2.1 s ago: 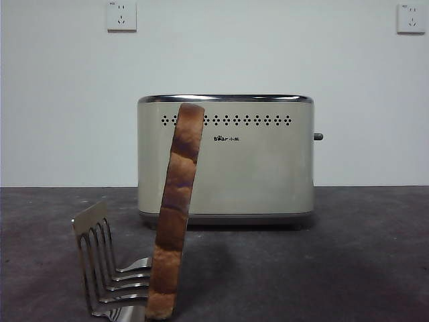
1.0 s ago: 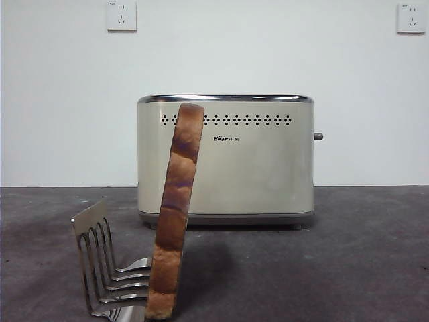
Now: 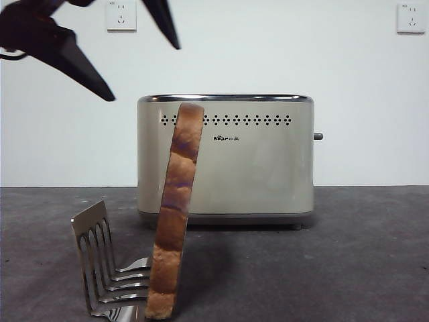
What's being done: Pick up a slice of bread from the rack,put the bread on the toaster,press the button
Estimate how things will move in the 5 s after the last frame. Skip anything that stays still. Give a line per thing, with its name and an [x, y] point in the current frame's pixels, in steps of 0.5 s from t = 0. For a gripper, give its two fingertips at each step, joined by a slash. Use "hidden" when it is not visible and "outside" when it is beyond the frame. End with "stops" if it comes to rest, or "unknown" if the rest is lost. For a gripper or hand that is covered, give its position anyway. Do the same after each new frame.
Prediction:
slice of bread: [174, 211] [174, 211] [174, 211] [174, 211] [165, 210] [152, 204] [143, 143] [153, 32] [189, 0] [214, 23] [217, 48]
left gripper: [112, 100]/[178, 48] [143, 102]/[213, 68] [164, 157]/[239, 137] [142, 162]/[215, 152] [143, 161]/[195, 155] [141, 157]/[170, 156] [135, 103]/[155, 102] outside outside [204, 12]/[207, 11] [202, 30]/[205, 29]

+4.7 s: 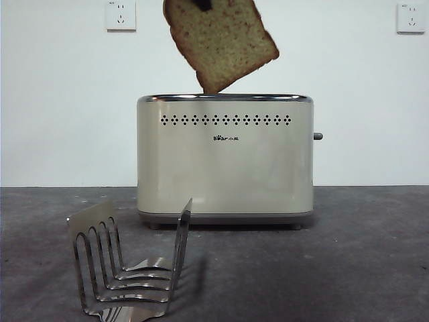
slice of bread: [219, 34] [216, 55] [214, 71] [213, 74] [222, 87] [229, 90] [236, 98] [233, 102] stops
left gripper: [204, 12]/[207, 11] [202, 38]/[204, 37] [200, 63]/[203, 63] [200, 66]/[202, 66] [216, 80]/[219, 80] [227, 83]/[229, 83] [237, 82]/[240, 81] outside outside outside outside
right gripper: outside outside outside outside outside outside outside outside outside [323, 76]/[325, 79] [313, 110]/[316, 113]

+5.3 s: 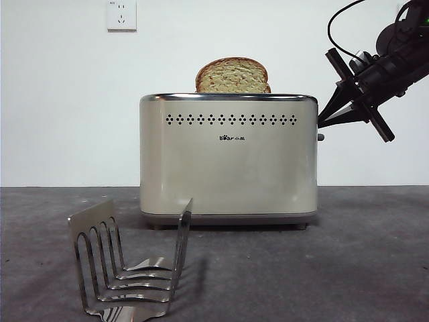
slice of bread: [233, 102] [233, 112] [233, 126] [233, 133] [233, 133] [233, 105] stops
gray toaster lever: [320, 137] [320, 147] [320, 161] [320, 171] [319, 165] [320, 140] stops
right gripper: [313, 125]/[316, 128] [316, 140]/[318, 143] [316, 153]/[318, 157] [315, 163]/[317, 167] [317, 158]/[319, 161] [321, 88]/[323, 91] outside outside outside outside outside

